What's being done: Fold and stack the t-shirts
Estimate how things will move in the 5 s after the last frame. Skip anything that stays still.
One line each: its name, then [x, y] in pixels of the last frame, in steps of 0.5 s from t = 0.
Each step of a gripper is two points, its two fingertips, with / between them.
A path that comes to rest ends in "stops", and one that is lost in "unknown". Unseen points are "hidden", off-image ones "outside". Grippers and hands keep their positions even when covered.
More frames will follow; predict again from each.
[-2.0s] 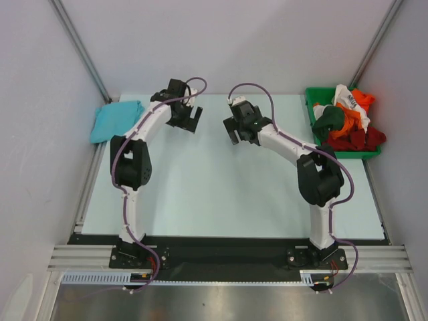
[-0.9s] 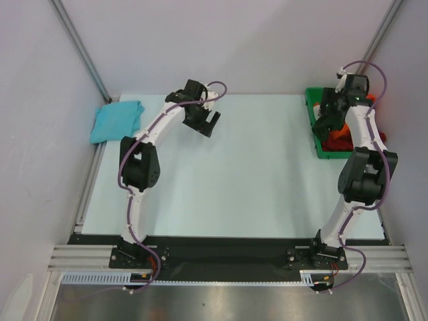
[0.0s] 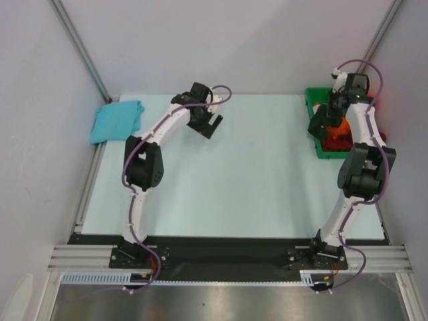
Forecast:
cream t-shirt with dark green sleeves: [334, 114] [293, 90] [281, 86] [245, 79] [222, 122] [216, 154] stops
orange t-shirt: [346, 118] [325, 132] [309, 142] [305, 144] [306, 142] [308, 138] [312, 129] [323, 113] [328, 113] [332, 116] [335, 118]
robot's left gripper: [194, 127]/[210, 138] [179, 113]/[197, 122] [162, 109]/[181, 117] [148, 105]/[168, 111] [140, 103]/[160, 109] [141, 104]/[161, 110] [145, 106]/[165, 112] [151, 106]/[171, 113] [156, 109]/[175, 117] [155, 111]/[174, 119] [151, 106]/[171, 113]
robot's right gripper: [327, 113]/[327, 113] [290, 56]/[290, 56] [270, 42]/[270, 42] [246, 24]/[246, 24] [250, 109]/[269, 93] [273, 149]/[289, 136] [286, 149]/[286, 149] [335, 96]/[335, 96] [350, 95]/[350, 95] [331, 106]/[353, 96] [255, 122]/[268, 106]

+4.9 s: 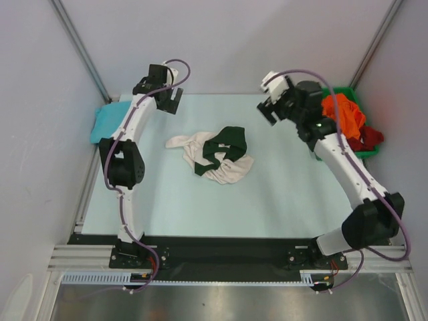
cream t-shirt with dark green sleeves: [216, 154] [216, 154] [216, 154] [216, 154] [217, 153] [214, 138] [218, 133] [221, 133] [226, 148] [235, 164] [239, 167]
robot's left gripper: [151, 104]/[171, 110] [144, 132]/[164, 137] [142, 143]/[162, 148] [142, 142]/[162, 146] [141, 138]/[161, 143] [145, 139]/[164, 145] [192, 149]/[203, 156] [197, 156]/[197, 156] [173, 139]/[173, 139] [162, 127]/[167, 130] [152, 126]/[168, 133]
robot's right gripper: [263, 109]/[279, 92] [226, 144]/[231, 131] [211, 160]/[212, 148] [211, 161]/[213, 150] [209, 141]/[209, 141] [207, 77]/[207, 77] [223, 59]/[223, 59] [236, 56]/[236, 56] [270, 87]/[270, 87] [288, 100]/[288, 100] [270, 120]/[277, 114]

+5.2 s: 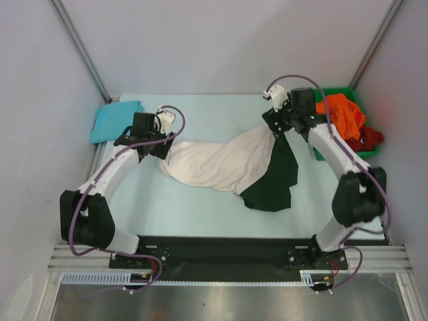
cream t-shirt with dark green sleeves: [239, 167] [239, 167] [239, 167] [239, 167] [239, 167] [239, 167] [239, 167] [238, 165] [236, 159] [240, 153] [243, 148]
robot's left gripper: [152, 144]/[166, 151] [152, 150]/[166, 157] [151, 145]/[165, 152] [150, 144]/[165, 152] [149, 145]/[163, 152] [143, 144]/[158, 152] [139, 146]/[153, 154] [140, 148]/[154, 156] [139, 146]/[153, 154] [147, 159]/[159, 169] [160, 162]/[170, 169]
robot's right gripper: [270, 127]/[283, 115] [278, 194]/[283, 177] [283, 205]/[286, 190] [285, 199]/[285, 199] [273, 147]/[274, 142] [286, 208]/[287, 197] [283, 216]/[282, 205] [282, 205]/[282, 205] [266, 136]/[266, 136] [247, 101]/[247, 101] [251, 90]/[251, 90]

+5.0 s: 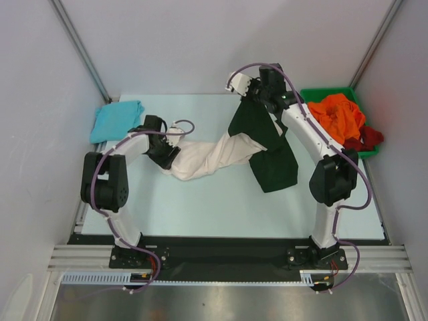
cream t-shirt with dark green sleeves: [243, 147] [242, 151] [238, 155] [233, 157] [231, 161] [230, 164] [230, 164] [230, 164] [230, 162] [230, 160] [231, 157]
robot's left gripper: [161, 161]/[170, 168] [166, 157]/[166, 157] [152, 147]/[152, 147] [164, 111]/[164, 111] [167, 114]/[179, 121] [169, 151]/[178, 152] [173, 147]/[179, 148] [174, 151]/[178, 152] [176, 151]/[176, 151] [168, 129]/[168, 129] [159, 112]/[159, 112]
robot's right gripper: [251, 91]/[251, 91] [260, 93]/[260, 93] [299, 92]/[299, 92] [281, 87]/[281, 87] [281, 108]/[281, 108] [276, 110]/[276, 110] [276, 111]/[276, 111] [277, 111]/[277, 111] [279, 111]/[279, 111] [286, 111]/[286, 111] [295, 94]/[295, 94]

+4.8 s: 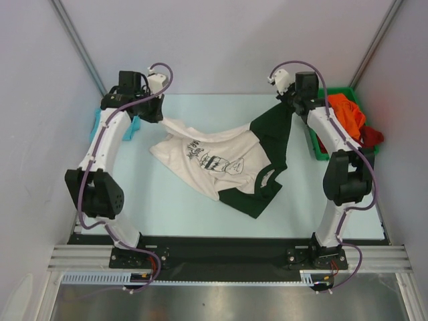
cream t-shirt with dark green sleeves: [230, 159] [235, 156] [241, 153] [240, 154] [231, 155] [245, 116] [257, 128] [240, 177] [230, 188] [229, 180] [229, 168]
robot's left gripper: [162, 118]/[162, 118] [147, 95]/[147, 95] [116, 110]/[116, 110] [91, 102]/[91, 102] [138, 98]/[138, 98] [119, 78]/[119, 78] [75, 102]/[75, 102] [106, 103]/[106, 103] [151, 126]/[151, 126] [158, 113]/[158, 113] [156, 108]/[156, 108]
robot's right gripper: [290, 101]/[290, 101] [312, 76]/[312, 76] [369, 88]/[369, 88] [427, 52]/[427, 52] [324, 58]/[324, 58] [351, 30]/[351, 30] outside [369, 34]/[369, 34] [283, 106]/[283, 106] [279, 94]/[279, 94] [277, 94]/[277, 94]

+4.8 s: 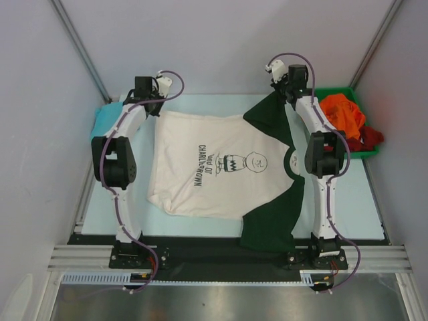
robot's right gripper: [279, 91]/[279, 91] [277, 91]/[277, 91] [273, 87]/[273, 87] [274, 88]/[274, 88] [272, 96]/[284, 89] [261, 111]/[271, 104] [262, 114]/[267, 111] [264, 107]/[264, 107] [252, 87]/[257, 84] [270, 86]/[280, 83] [270, 98]/[279, 96]

